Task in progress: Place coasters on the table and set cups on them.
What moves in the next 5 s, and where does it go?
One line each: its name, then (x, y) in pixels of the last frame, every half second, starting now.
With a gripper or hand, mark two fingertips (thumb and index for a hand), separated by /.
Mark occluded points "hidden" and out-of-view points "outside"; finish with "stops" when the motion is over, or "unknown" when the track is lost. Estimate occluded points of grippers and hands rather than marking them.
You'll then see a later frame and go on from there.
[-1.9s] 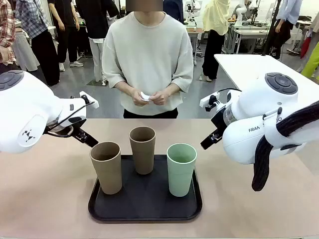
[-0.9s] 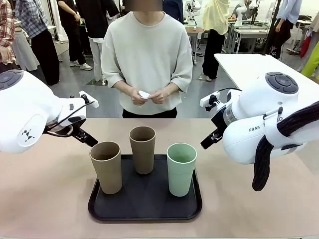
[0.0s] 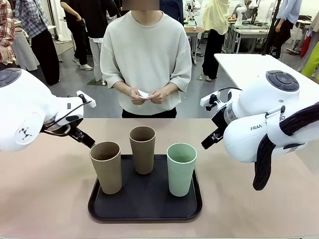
white paper coaster: (144, 94) (143, 94) (143, 94) (144, 95) (144, 95) (144, 95) (144, 95) (178, 106) (220, 126) (243, 140) (243, 140)
hand on the right: (149, 94)/(147, 98) (148, 94)/(147, 97) (148, 94)/(147, 97) (148, 94)/(146, 97) (148, 94)/(146, 98) (148, 94)/(146, 97) (148, 95)/(146, 98) (184, 105)/(187, 106) (225, 124)/(232, 121) (237, 128)/(243, 125) (184, 109)/(185, 111)
robot's left gripper: (92, 146)/(75, 136) (53, 140)/(38, 127) (37, 145)/(24, 131) (38, 142)/(36, 143) outside/(1, 139) outside stops
robot's right gripper: (221, 134)/(205, 145) (245, 126)/(227, 140) (265, 140)/(247, 156) (264, 146)/(253, 147) (302, 157)/(305, 139) outside stops

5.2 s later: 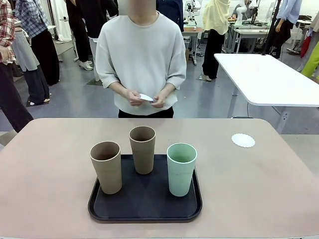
white paper coaster: (145, 98) (137, 98) (134, 98) (139, 98) (145, 97) (147, 97) (148, 97) (148, 97) (147, 96) stops
white paper coaster: (145, 98) (137, 98) (134, 98) (139, 98) (145, 97) (147, 97) (148, 97) (148, 97) (147, 96) stops
hand on the left: (140, 96)/(146, 101) (133, 97)/(138, 102) (131, 98)/(135, 102) (135, 98)/(139, 102) (141, 97)/(145, 101) (143, 96)/(147, 100) (144, 96)/(148, 100) (144, 96)/(148, 100) (143, 95)/(147, 99) (139, 94)/(147, 98) (140, 95)/(147, 98)
hand on the right: (154, 100)/(151, 104) (144, 99)/(142, 103) (140, 98)/(139, 101) (144, 98)/(142, 101) (150, 97)/(149, 101) (152, 97)/(152, 100) stops
robot's right gripper: outside (305, 139)/(300, 139) (252, 133)/(253, 151) (260, 127)/(261, 144) (245, 116)/(250, 134) (230, 149)/(240, 165) (222, 157)/(234, 175) (222, 157)/(233, 174) (209, 148)/(222, 168) (204, 153)/(217, 172) (195, 156)/(207, 175)

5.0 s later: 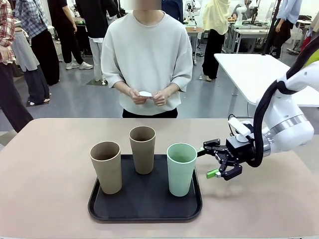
mint green cup: (181, 169) (181, 169) (181, 169) (181, 169) (181, 169) (178, 168) (176, 167) (184, 154) (202, 125) (202, 122) (228, 104)
robot's right gripper: (195, 156)/(207, 175) (190, 158)/(200, 177) (185, 160)/(196, 179) (181, 162)/(193, 181) (177, 164)/(188, 182) (168, 170)/(174, 180) (168, 171)/(174, 180) (172, 159)/(183, 175) (190, 127)/(203, 140) (190, 123)/(203, 136) (201, 111)/(212, 123)

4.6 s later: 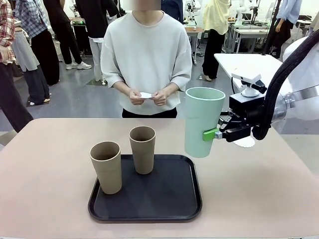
mint green cup: (202, 121) (234, 99) (262, 82) (274, 77) (272, 81) (263, 96) (257, 110) (255, 115) (253, 120) (252, 122) (251, 123)
robot's right gripper: (190, 123)/(203, 136) (210, 103)/(220, 114) (253, 81)/(260, 89) (265, 80)/(272, 87) (264, 80)/(271, 88) (254, 98)/(259, 105) (250, 112)/(255, 119) (248, 116)/(254, 124) (246, 120)/(252, 129) (245, 121)/(250, 129) (244, 123)/(249, 131)

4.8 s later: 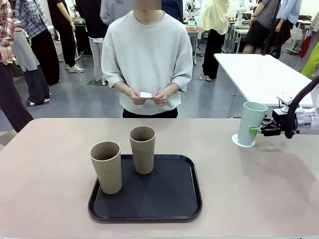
robot's right gripper: (244, 122)/(250, 131) (243, 123)/(249, 131) (243, 124)/(248, 132) (244, 123)/(250, 132) (248, 124)/(254, 132) (271, 122)/(274, 128) (285, 120)/(288, 127) (299, 108)/(307, 119) (308, 105)/outside (305, 104)/(317, 116) (305, 104)/(317, 116)

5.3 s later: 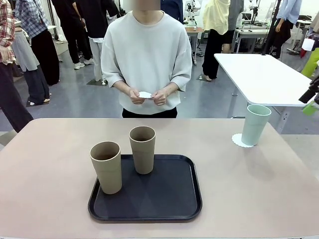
white paper coaster: (145, 95) (145, 95) (144, 94) (143, 94) (146, 110) (149, 125) (148, 137) stops
white paper coaster: (145, 95) (145, 95) (143, 94) (142, 94) (139, 93) (136, 92) (137, 94) (135, 95) (133, 95) (136, 94) (140, 94)
hand on the left: (139, 95)/(145, 99) (139, 95)/(145, 99) (138, 94)/(144, 98) (137, 93)/(142, 98) (133, 91)/(139, 96) (130, 89)/(136, 95) (130, 92)/(136, 96) (130, 94)/(135, 98) (129, 94)/(133, 98) (131, 94)/(136, 98) (136, 94)/(140, 98)
hand on the right: (151, 96)/(150, 99) (151, 96)/(150, 99) (150, 95)/(148, 99) (149, 94)/(146, 99) (150, 110)/(149, 114) (153, 130)/(155, 133) (150, 113)/(150, 118) (143, 96)/(142, 101) (138, 95)/(140, 98) (142, 94)/(143, 97) (146, 94)/(146, 97)
robot's right gripper: (302, 102)/(304, 112) outside outside outside outside outside outside outside outside outside (297, 91)/(306, 94)

